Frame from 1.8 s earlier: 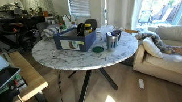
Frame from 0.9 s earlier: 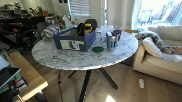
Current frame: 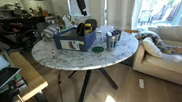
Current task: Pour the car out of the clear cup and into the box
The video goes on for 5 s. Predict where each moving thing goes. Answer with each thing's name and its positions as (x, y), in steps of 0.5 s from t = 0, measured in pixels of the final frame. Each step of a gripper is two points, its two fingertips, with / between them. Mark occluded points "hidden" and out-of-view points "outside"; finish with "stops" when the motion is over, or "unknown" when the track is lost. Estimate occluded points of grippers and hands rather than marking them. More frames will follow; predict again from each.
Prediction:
gripper: (86, 16)/(83, 15) (86, 15)/(84, 14) (100, 8)/(98, 7) (108, 3)/outside (101, 11)/(99, 6) (101, 12)/(99, 7) (95, 20)/(95, 15) (96, 21)/(98, 17) (98, 24)/(101, 20) (102, 29)/(105, 24) (102, 32)/(105, 28)

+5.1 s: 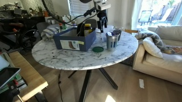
clear plastic cup: (107, 33) (107, 33) (105, 28) (104, 22) (104, 16) (104, 9) (104, 5) (97, 6) (90, 8) (87, 7) (85, 6)
small toy car: hidden hidden hidden (103, 28) (102, 21) (101, 14) (101, 9) (97, 12) (92, 14) (89, 14) (87, 11)
gripper: (102, 32)/(105, 28) (105, 32)/(106, 30) (106, 31)/(106, 30) (104, 19)/(104, 19) (97, 2)/(97, 2) outside outside outside outside outside outside

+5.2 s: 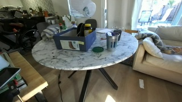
clear plastic cup: (83, 6) (81, 2) (74, 2) (75, 10) (76, 12) (75, 11) (77, 10) (80, 12) (80, 12) (79, 10) (78, 10)
small toy car: (86, 10) (85, 5) (79, 4) (78, 15) (79, 15) (80, 12) (81, 15) hidden hidden hidden hidden
gripper: outside outside outside (74, 2)/(73, 2) (74, 4)/(74, 5) (73, 2)/(73, 3) (75, 8)/(75, 8) (77, 8)/(77, 9) (78, 8)/(78, 9) outside outside

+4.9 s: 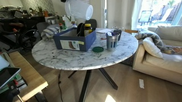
clear plastic cup: (79, 9) (77, 12) (81, 14) (83, 15) (87, 17) (91, 20) (94, 22) (98, 24) (101, 25) (103, 25) (106, 26)
gripper: outside (75, 2)/(75, 2) (80, 2)/(79, 2) (81, 2)/(81, 3) (85, 6)/(85, 7) (89, 10)/(89, 11) (88, 14)/(88, 15) (95, 15)/(95, 16) (97, 19)/(98, 19) (98, 21)/(99, 21) (100, 20)/(101, 20)

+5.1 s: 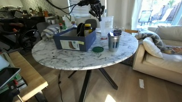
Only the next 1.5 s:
clear plastic cup: (107, 26) (106, 31) (105, 34) (104, 36)
gripper: (100, 21)/(101, 21) (99, 27)/(100, 27) (99, 29)/(99, 29) (97, 29)/(102, 28)

